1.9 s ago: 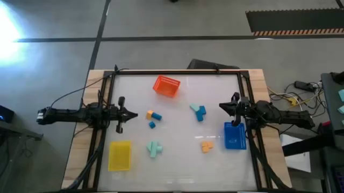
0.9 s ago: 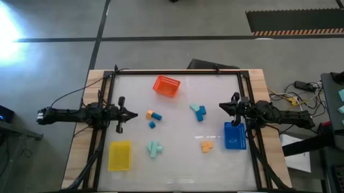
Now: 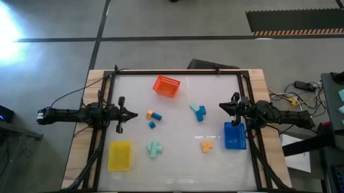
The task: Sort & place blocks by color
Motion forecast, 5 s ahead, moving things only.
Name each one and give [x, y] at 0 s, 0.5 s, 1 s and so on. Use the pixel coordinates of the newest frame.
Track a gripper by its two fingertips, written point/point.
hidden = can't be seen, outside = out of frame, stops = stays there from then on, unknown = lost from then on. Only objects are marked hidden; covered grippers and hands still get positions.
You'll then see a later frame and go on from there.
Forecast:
robot's left gripper: [138, 116]/[138, 116] [139, 115]/[139, 115] [134, 109]/[134, 109] [132, 103]/[132, 103] [121, 97]/[121, 97] [125, 98]/[125, 98] [129, 100]/[129, 100] stops
robot's right gripper: [218, 106]/[218, 106] [218, 106]/[218, 106] [218, 105]/[218, 105] [222, 93]/[222, 93] [215, 93]/[215, 93] [202, 91]/[202, 91] [202, 97]/[202, 97] [200, 113]/[202, 112] [197, 118]/[204, 115] [197, 120]/[203, 117] [198, 120]/[201, 119]

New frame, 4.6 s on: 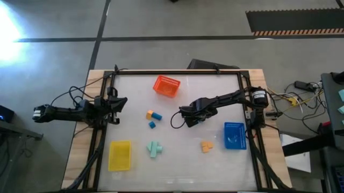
blue rectangular block: [199, 116] hidden [194, 106] hidden [166, 79] [166, 81] [165, 83] [165, 85] stops
robot's left gripper: [130, 100]/[130, 100] [130, 100]/[130, 100] [130, 100]/[130, 100] [130, 100]/[130, 100] [130, 99]/[130, 99] [130, 99]/[130, 99] [130, 98]/[130, 98] [130, 98]/[130, 98] [131, 99]/[131, 99] [137, 95]/[137, 95] [148, 104]/[148, 104]
robot's right gripper: [197, 120]/[203, 117] [197, 121]/[200, 119] [191, 111]/[194, 109] [186, 87]/[189, 85] [171, 83]/[174, 81] [170, 84]/[171, 81] [168, 86]/[170, 84] [166, 86]/[168, 82] [165, 97]/[166, 92] [173, 115]/[173, 111] [186, 112]/[186, 109]

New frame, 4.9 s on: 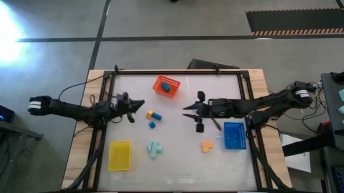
mint green block: [150, 147] [150, 147] [150, 147] hidden hidden hidden hidden [149, 147] [149, 148] [148, 148] [138, 149]
robot's left gripper: [145, 102]/[145, 102] [159, 113]/[159, 113] [154, 130]/[154, 130] [154, 149]/[154, 149] [148, 146]/[151, 148] [145, 141]/[152, 144] [147, 143]/[152, 146] [147, 144]/[150, 145] [149, 144]/[149, 145] [151, 142]/[151, 142] [140, 144]/[140, 144]
robot's right gripper: [183, 113]/[183, 109] [192, 109]/[193, 106] [195, 108]/[195, 106] stops

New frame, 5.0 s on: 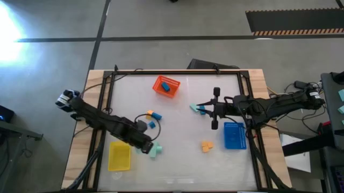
mint green block: [138, 149] [118, 154] [115, 155] hidden hidden hidden [118, 150] stops
robot's left gripper: [140, 144]/[140, 144] [119, 150]/[119, 151] [118, 151]/[118, 151] [117, 150]/[119, 151] [119, 150]/[122, 153] [147, 128]/[148, 133] [155, 120]/[156, 124] stops
robot's right gripper: [196, 108]/[197, 106] [196, 108]/[197, 106] [196, 108]/[197, 106] [196, 108]/[197, 106] [196, 108]/[197, 106] [195, 111]/[195, 109] [192, 124]/[192, 122] [207, 131]/[207, 129] [205, 143]/[205, 138] [204, 145]/[204, 138] [202, 143]/[202, 135]

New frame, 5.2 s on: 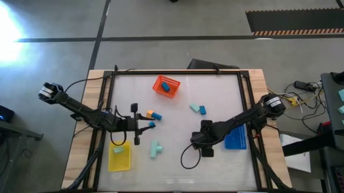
robot's right gripper: [203, 144]/[203, 136] [202, 145]/[202, 138] [202, 143]/[202, 139] [207, 135]/[208, 132] [222, 129]/[225, 127] [231, 134]/[234, 132] [229, 135]/[235, 132] [217, 125]/[222, 121] [203, 117]/[205, 112] [196, 115]/[197, 110] [197, 117]/[198, 109]

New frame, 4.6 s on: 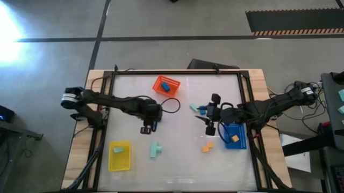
robot's left gripper: [155, 119]/[154, 121] [160, 113]/[158, 120] [160, 115]/[158, 121] [159, 116]/[158, 119] [168, 104]/[166, 108] [170, 81]/[170, 85] [171, 81]/[171, 86] [172, 82]/[171, 89] [174, 101]/[174, 109] [166, 114]/[167, 123] [162, 108]/[163, 116]
robot's right gripper: [196, 116]/[197, 110] [197, 117]/[199, 109] [198, 117]/[199, 109] [198, 117]/[199, 109] [198, 117]/[200, 109] [199, 117]/[200, 109] [199, 117]/[200, 109] [199, 117]/[200, 109] [199, 117]/[200, 109] [198, 113]/[200, 105] [192, 105]/[196, 100]

